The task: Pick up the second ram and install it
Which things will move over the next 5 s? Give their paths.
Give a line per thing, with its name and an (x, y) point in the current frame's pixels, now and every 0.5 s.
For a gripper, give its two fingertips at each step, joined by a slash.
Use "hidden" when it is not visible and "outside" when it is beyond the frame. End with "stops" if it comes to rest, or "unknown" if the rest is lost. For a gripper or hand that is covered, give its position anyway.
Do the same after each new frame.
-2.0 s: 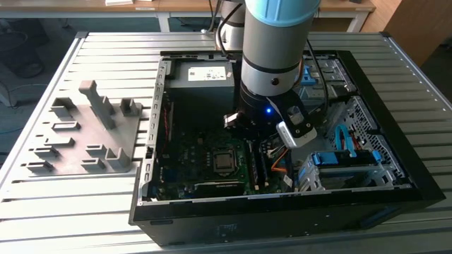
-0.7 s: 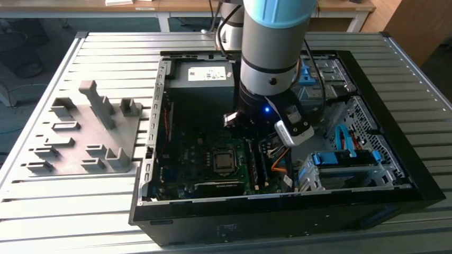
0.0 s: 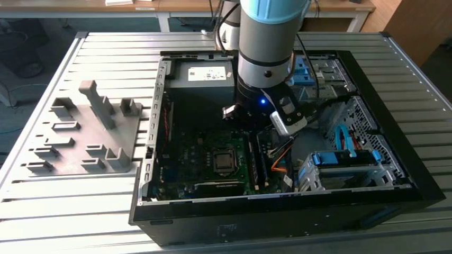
gripper: (252, 140)/(252, 140) (251, 136)/(251, 136) (250, 136)/(250, 136) (250, 137)/(250, 137) (250, 137)/(250, 137) (250, 134)/(250, 134) (251, 137)/(250, 137) (252, 144)/(251, 144) (253, 151)/(253, 151) (254, 157)/(254, 157) (254, 162)/(254, 162)

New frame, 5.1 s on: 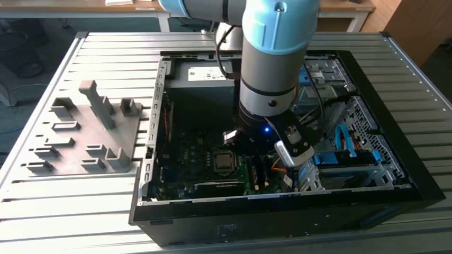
gripper: (254, 163)/(254, 163) (254, 166)/(254, 166) (255, 169)/(255, 169) (255, 172)/(255, 172) (256, 171)/(256, 171) (257, 167)/(257, 167) (256, 160)/(256, 160) (255, 150)/(255, 150) (254, 144)/(254, 144) (255, 140)/(255, 140) (256, 134)/(256, 134)

